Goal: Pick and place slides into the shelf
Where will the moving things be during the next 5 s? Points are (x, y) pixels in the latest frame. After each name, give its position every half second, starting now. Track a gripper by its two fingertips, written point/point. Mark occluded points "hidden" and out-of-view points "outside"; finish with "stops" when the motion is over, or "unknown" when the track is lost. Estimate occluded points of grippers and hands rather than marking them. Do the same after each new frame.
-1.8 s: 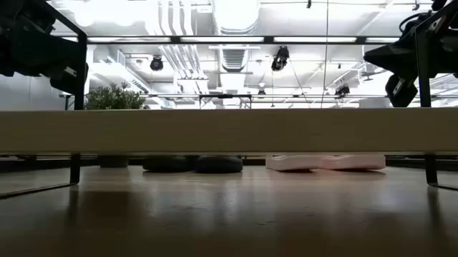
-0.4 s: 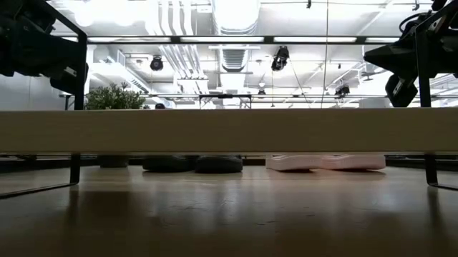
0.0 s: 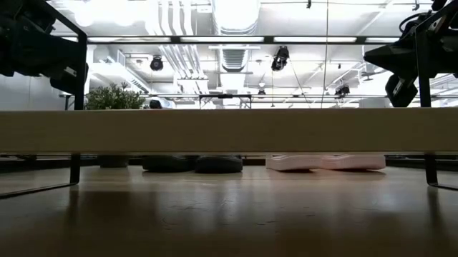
robot's left gripper: (83, 52)/(83, 52) (83, 52)/(83, 52) (87, 52)/(87, 52) (98, 40)/(98, 40) (120, 55)/(120, 55) (129, 62)/(129, 62) (129, 58)/(129, 48) (128, 49)/(126, 34) stops
robot's right gripper: (363, 62)/(363, 62) (363, 60)/(363, 60) (363, 55)/(362, 55) (360, 56)/(360, 56) (350, 68)/(350, 68) (346, 68)/(346, 69) (347, 37)/(345, 54) (344, 34)/(348, 50) (351, 52)/(360, 61) (333, 57)/(340, 65) (317, 73)/(324, 81)

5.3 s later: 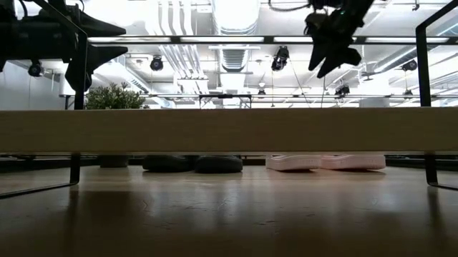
robot's left gripper: (128, 50)/(127, 35) (128, 50)/(127, 35) (128, 51)/(127, 35) (128, 51)/(127, 36) (128, 52)/(127, 37) (128, 52)/(127, 37) (128, 52)/(127, 38) (128, 53)/(127, 38) (130, 61)/(130, 47) stops
robot's right gripper: (310, 73)/(317, 79) (315, 92)/(321, 97) (321, 93)/(326, 98) (340, 73)/(339, 80) (354, 95)/(353, 99) (344, 121)/(342, 119) (343, 139)/(341, 134) (342, 146)/(341, 139) (341, 146)/(340, 140) (339, 150)/(339, 144) (332, 155)/(332, 151)

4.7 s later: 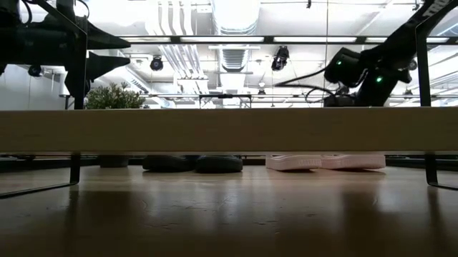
pink slide sandal: (351, 156) (348, 153) (345, 140) (338, 98) (331, 36) (324, 19) (314, 9) (314, 4) (324, 19) (356, 35) (393, 51)
robot's right gripper: (338, 158)/(337, 152) (330, 152)/(330, 149) (331, 139)/(331, 139) (328, 98)/(328, 98) (323, 48)/(323, 48) (314, 36)/(314, 36) (308, 22)/(308, 22) (314, 11)/(314, 11) (300, 34)/(300, 34) (328, 54)/(328, 54) (359, 77)/(359, 77)

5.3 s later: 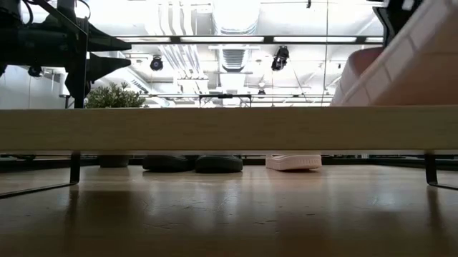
pink slide sandal: (414, 64) (415, 75) (407, 68) (405, 74) (407, 85) (405, 87) (407, 93) (408, 95) (411, 94) stops
wooden shelf with black metal frame: (247, 127) (245, 128) (245, 128) (246, 129) (249, 131) (250, 132) (254, 134) (259, 136) (261, 135) stops
robot's right gripper: (375, 99)/(375, 98) (380, 101)/(380, 101) (378, 91)/(378, 91) (375, 96)/(375, 96) (375, 99)/(375, 99) (373, 104)/(373, 104) (382, 112)/(382, 112) (393, 109)/(390, 103) (421, 103)/(407, 87) outside outside

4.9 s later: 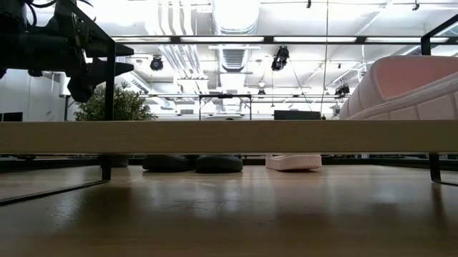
robot's left gripper: (132, 63)/(132, 49) (132, 54)/(131, 39) (132, 52)/(131, 37) (132, 55)/(132, 40) (134, 61)/(134, 47) (135, 61)/(135, 47) (135, 61)/(135, 47) (135, 62)/(135, 48) (135, 63)/(135, 49) stops
robot's right gripper: outside outside (299, 36)/(300, 38) (286, 56)/(286, 58) (277, 74)/(280, 83) (265, 71)/(275, 85) (256, 48)/(263, 62) (265, 68)/(272, 80) (265, 89)/(273, 99) (264, 91)/(272, 101) (276, 77)/(275, 79)

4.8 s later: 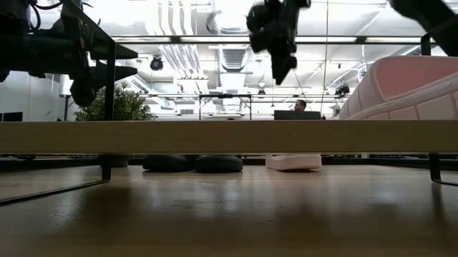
pink slide sandal: (293, 156) (293, 156) (293, 156) (293, 156) (293, 156) (293, 156) (288, 147) (283, 137) (285, 104) (288, 63) (281, 36)
robot's right gripper: (275, 80)/(277, 85) (283, 94)/(281, 95) (279, 122)/(277, 119) (279, 135)/(278, 130) (286, 146)/(285, 141) (283, 147)/(284, 143) (286, 148)/(286, 146) (284, 134)/(284, 134) (287, 104)/(287, 104) (289, 69)/(289, 69) (291, 41)/(291, 41)

